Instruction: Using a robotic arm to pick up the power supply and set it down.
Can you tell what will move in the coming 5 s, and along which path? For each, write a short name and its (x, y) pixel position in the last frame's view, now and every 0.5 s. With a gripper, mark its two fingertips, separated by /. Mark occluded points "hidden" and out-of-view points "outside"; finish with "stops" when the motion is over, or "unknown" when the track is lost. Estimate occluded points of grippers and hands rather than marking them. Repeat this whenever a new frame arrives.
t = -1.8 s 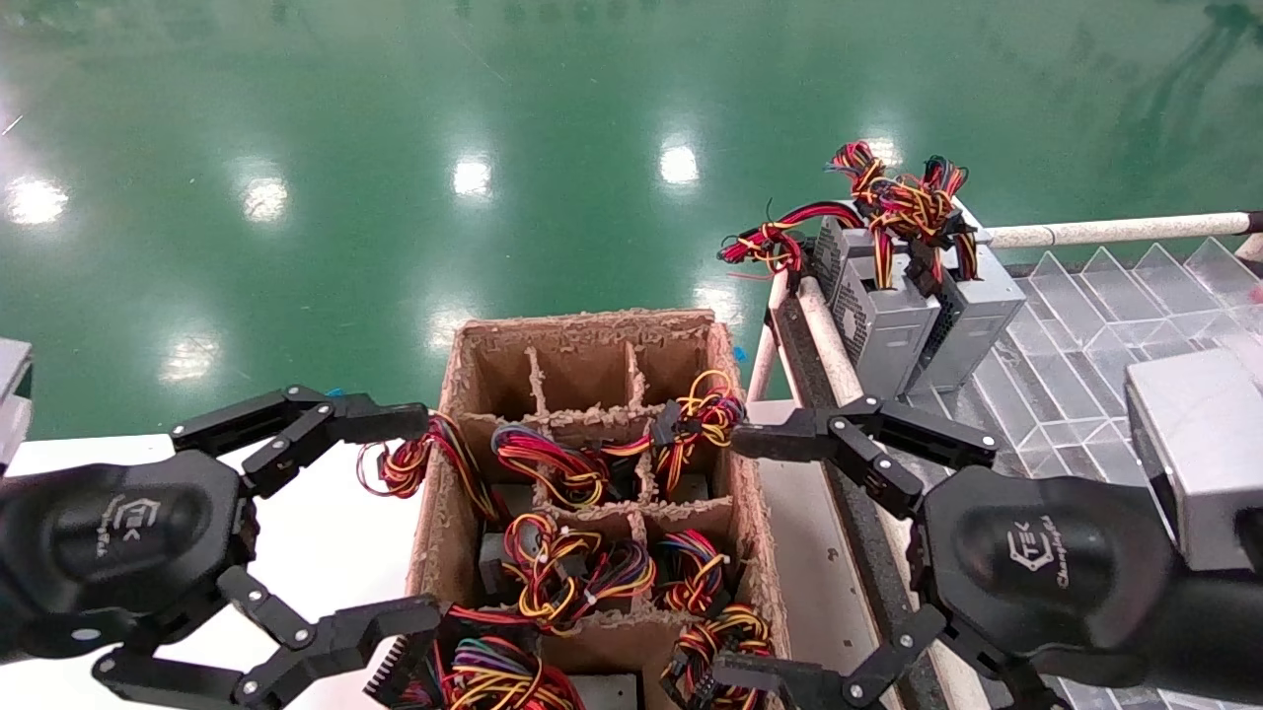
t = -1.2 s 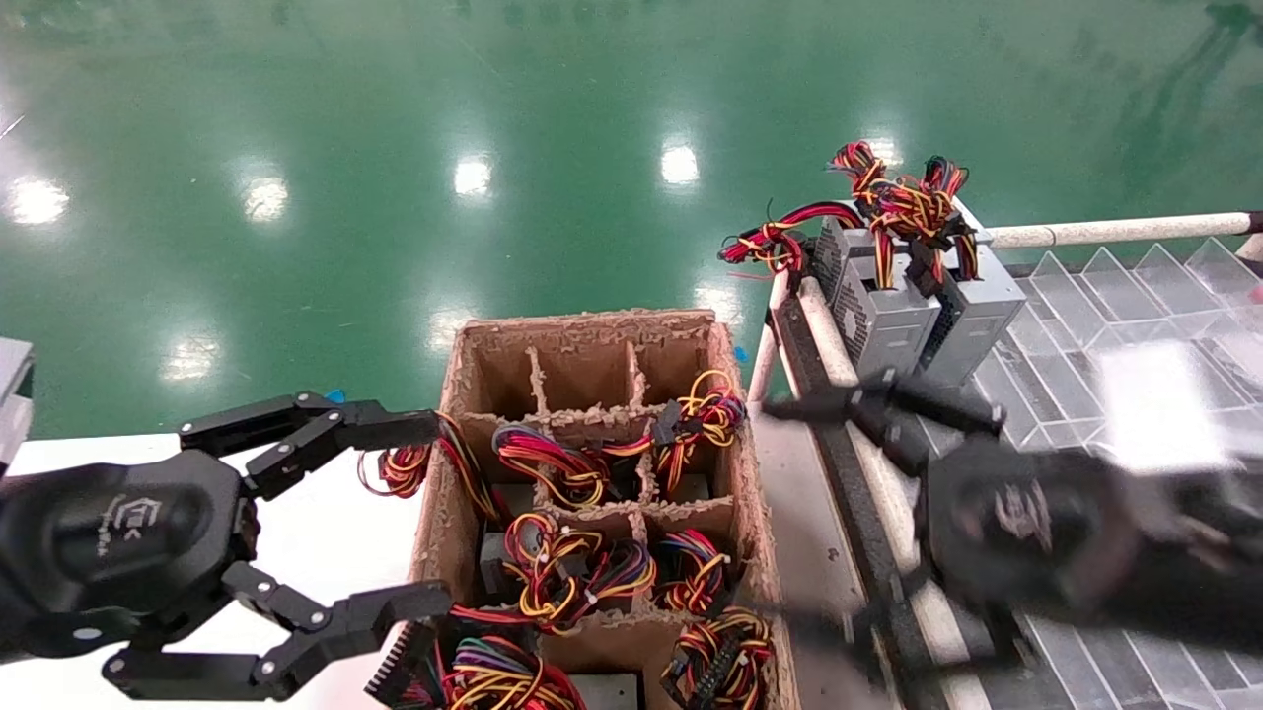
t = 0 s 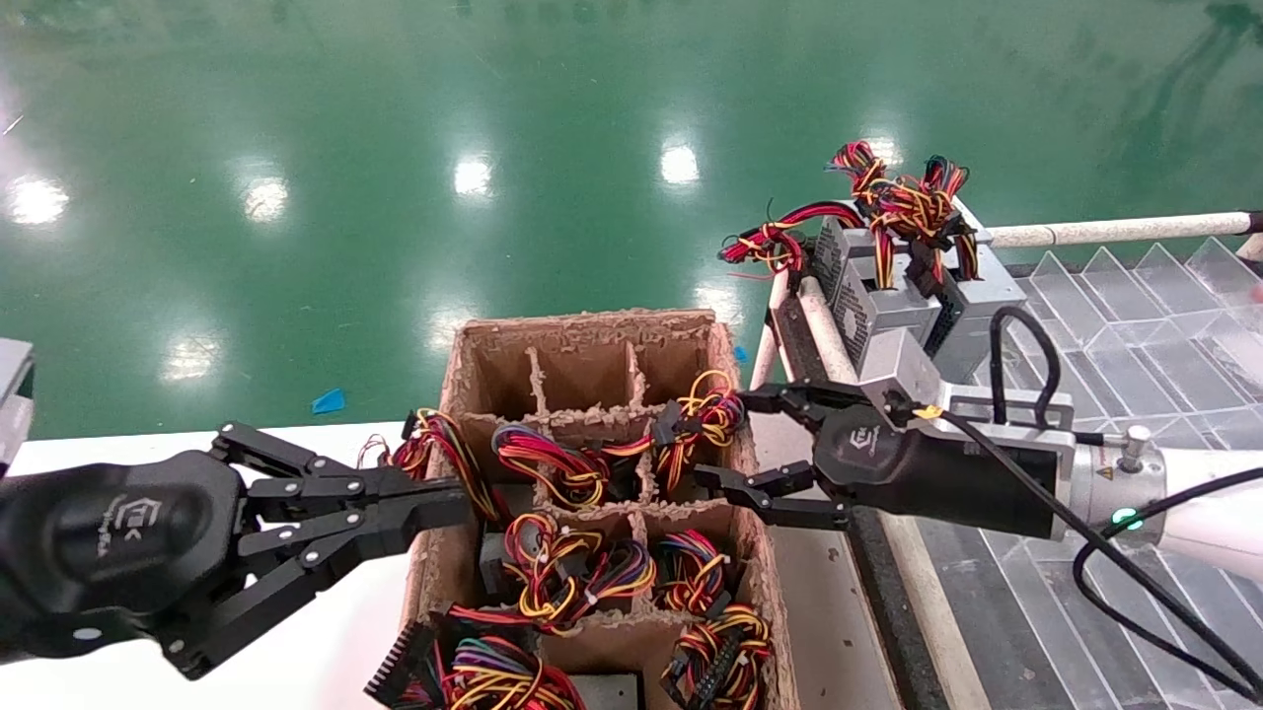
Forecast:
grey power supply with coloured cables: (685, 465) (680, 465) (674, 465) (703, 427) (754, 362) (805, 298) (966, 318) (991, 354) (941, 370) (918, 370) (914, 371)
right gripper: (714, 398)/(695, 473) (682, 405)/(672, 441) (662, 411)/(657, 430) (710, 320)/(707, 338) (798, 163)/(798, 182) (886, 6)/(888, 26) (1064, 52)/(1063, 74) (1081, 129)/(1078, 148) (995, 177)/(991, 196) (926, 195)/(920, 213) (933, 177)/(908, 219)

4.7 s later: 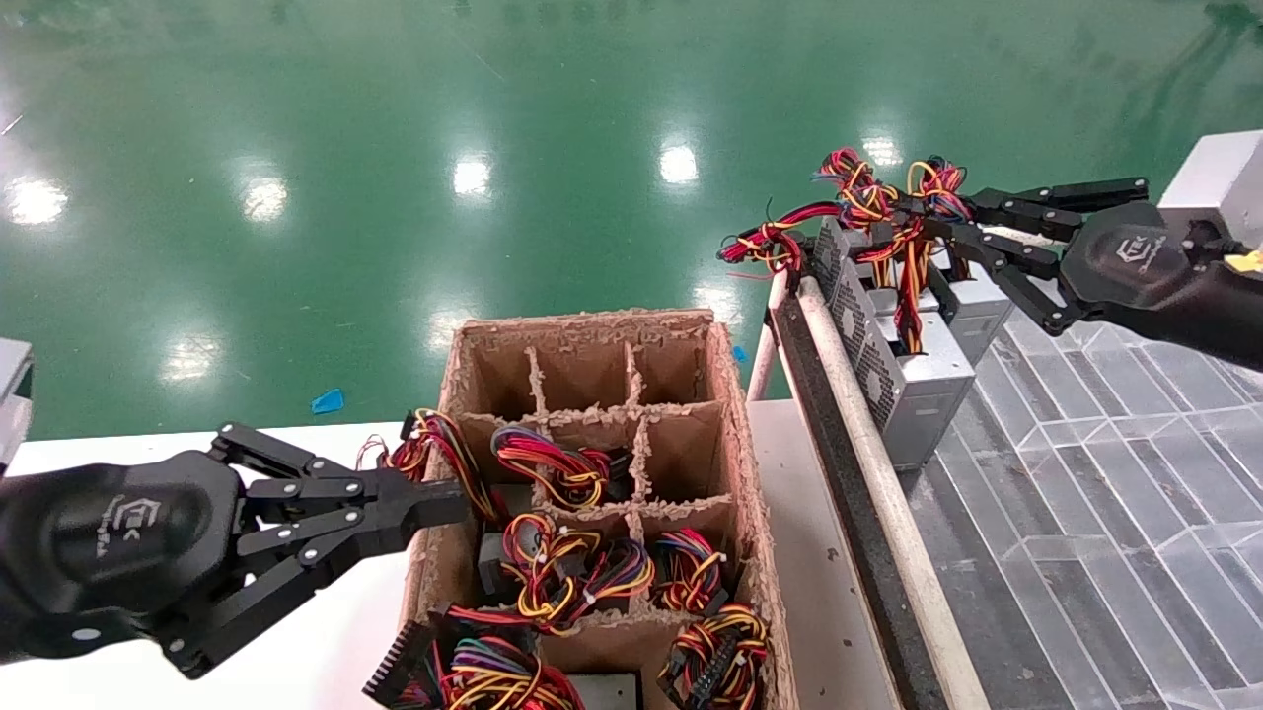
left gripper: (466, 491)/(470, 507) (466, 491)/(470, 507) (466, 491)/(470, 507) (466, 491)/(470, 507) (460, 473)/(465, 530) (452, 450)/(460, 559) (443, 430)/(453, 587) (426, 418)/(438, 611) stops
right gripper: (902, 203)/(896, 219) (953, 159)/(916, 219) (988, 127)/(926, 230) (956, 138)/(896, 283) (893, 213)/(844, 382) (824, 304)/(788, 492) (760, 390)/(735, 598) (724, 454)/(703, 690) (730, 444)/(710, 674) stops

